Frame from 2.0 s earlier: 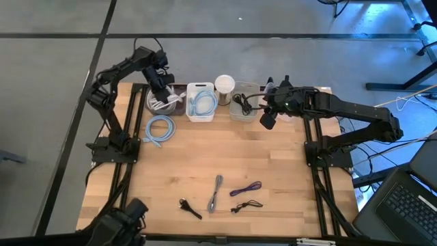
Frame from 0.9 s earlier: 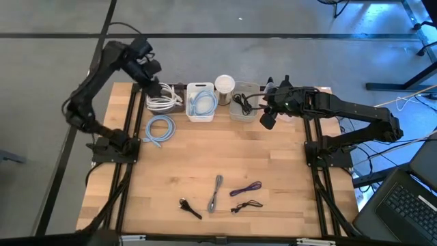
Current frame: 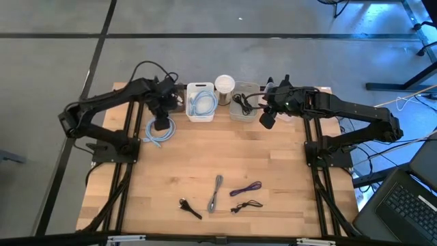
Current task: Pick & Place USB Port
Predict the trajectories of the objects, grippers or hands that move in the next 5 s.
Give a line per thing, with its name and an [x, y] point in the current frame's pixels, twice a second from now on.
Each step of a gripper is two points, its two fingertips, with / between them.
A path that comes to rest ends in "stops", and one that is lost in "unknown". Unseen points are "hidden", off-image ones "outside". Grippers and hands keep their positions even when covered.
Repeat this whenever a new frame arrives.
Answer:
robot's left gripper: [166, 117]/[166, 118] [161, 108]/[161, 108] [156, 93]/[156, 93] [154, 89]/[154, 89] [155, 105]/[155, 105] [171, 129]/[171, 129] [182, 138]/[182, 138] [186, 136]/[186, 136] stops
robot's right gripper: [259, 104]/[263, 99] [259, 105]/[263, 99] [259, 105]/[263, 99] [260, 105]/[264, 100] [260, 105]/[263, 99] [254, 115]/[256, 109] [235, 157]/[233, 151] [226, 172]/[222, 166] [219, 177]/[216, 170] [219, 189]/[214, 180] [219, 195]/[216, 190]

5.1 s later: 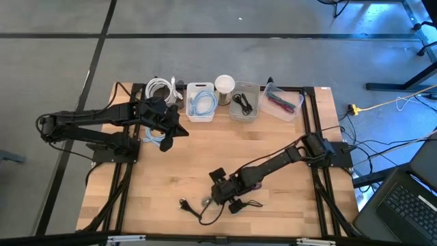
grey bundled cable: [215, 193] hidden hidden [272, 92] [276, 89] [276, 95] [276, 101] [276, 105] [276, 109] stops
robot's right gripper: [219, 194]/[218, 192] [235, 151]/[235, 150] [256, 115]/[257, 114] [278, 102]/[279, 101] [283, 90]/[283, 90] [283, 96]/[283, 95] [282, 106]/[282, 105] [278, 103]/[280, 100] [273, 94]/[277, 90] [262, 118]/[262, 113] [256, 167]/[253, 161]

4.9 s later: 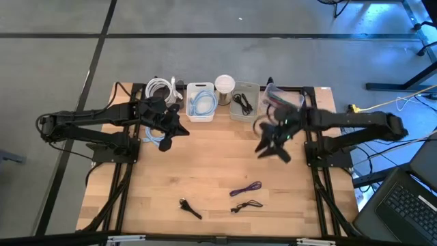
thin black looped cable: [247, 206] [247, 206] [247, 205] [247, 204] [257, 186] [266, 120] [263, 91] [255, 90] [250, 98] [247, 101] [245, 102]
robot's right gripper: [258, 156]/[255, 151] [249, 196]/[247, 190] [249, 208]/[248, 202] [249, 208]/[249, 207] [260, 189]/[260, 189] [260, 124]/[260, 124] [257, 87]/[257, 87] [253, 93]/[253, 93] [250, 98]/[250, 98] [249, 98]/[249, 98] [249, 104]/[249, 104]

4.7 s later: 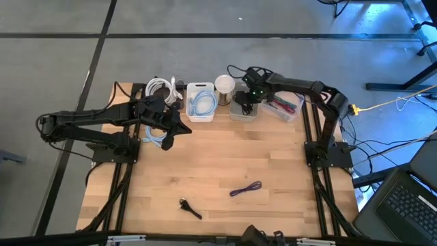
light blue coiled cable: [160, 130] [160, 130] [160, 130] [160, 130] [160, 130] [160, 130] [160, 130] [156, 130] [170, 123] [190, 108] [201, 94]
robot's left gripper: [192, 132]/[192, 132] [192, 132]/[192, 132] [191, 133]/[191, 133] [188, 134]/[188, 134] [176, 125]/[178, 129] [165, 130]/[168, 137] [162, 134]/[164, 141] [160, 141]/[161, 142] [168, 138]/[169, 139] [199, 116]/[199, 117] [205, 105]/[205, 106]
robot's right gripper: [249, 102]/[249, 102] [248, 104]/[249, 104] [245, 101]/[248, 101] [257, 87]/[261, 86] [270, 89]/[274, 87] [266, 99]/[269, 96] stops

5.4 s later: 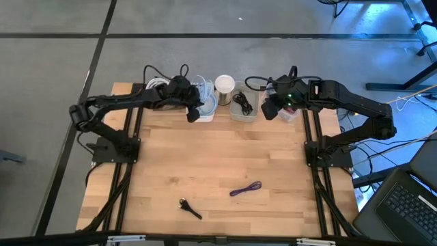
black tightly bundled cable: [190, 208] [190, 208] [190, 208] [190, 208] [190, 208] [190, 208] [190, 209] [194, 205] [202, 180] [195, 153] [198, 145]
robot's left gripper: [203, 103]/[204, 104] [204, 105]/[205, 106] [203, 98]/[205, 103] [197, 128]/[195, 136] [187, 182]/[183, 190] [188, 200]/[184, 207] [189, 204]/[186, 210] [190, 203]/[190, 203] [203, 179]/[203, 179] [190, 152]/[190, 152] [198, 144]/[198, 144]
robot's right gripper: [266, 100]/[270, 97] [267, 100]/[270, 97] [267, 100]/[270, 97] [268, 101]/[272, 98] [268, 101]/[272, 99] [268, 101]/[271, 98] [268, 101]/[271, 98] [267, 102]/[271, 100] [266, 108]/[269, 105] [254, 127]/[257, 123] [231, 141]/[231, 136]

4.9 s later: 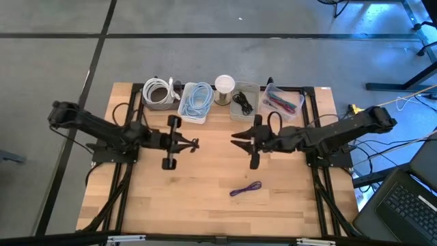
black tightly bundled cable: [195, 145] [212, 144] [226, 143] [227, 142] [229, 143] [237, 139] [244, 126] [247, 107] [245, 94] [244, 98] [244, 101]
robot's left gripper: [194, 144]/[194, 144] [218, 144]/[218, 144] [226, 142]/[226, 143] [227, 141]/[227, 141] [229, 142]/[229, 142] [232, 145]/[232, 145] [233, 142]/[231, 149] [234, 144]/[230, 154] [233, 151]/[228, 160] [230, 164]/[225, 173] [229, 166]/[224, 174]
robot's right gripper: [231, 140]/[232, 135] [231, 146]/[231, 140] [231, 146]/[231, 141] [231, 147]/[231, 139] [231, 146]/[231, 138] [231, 142]/[231, 140] [243, 126]/[244, 125] [248, 103]/[248, 103] [245, 93]/[246, 92] [245, 97]/[246, 97] [243, 100]/[244, 100]

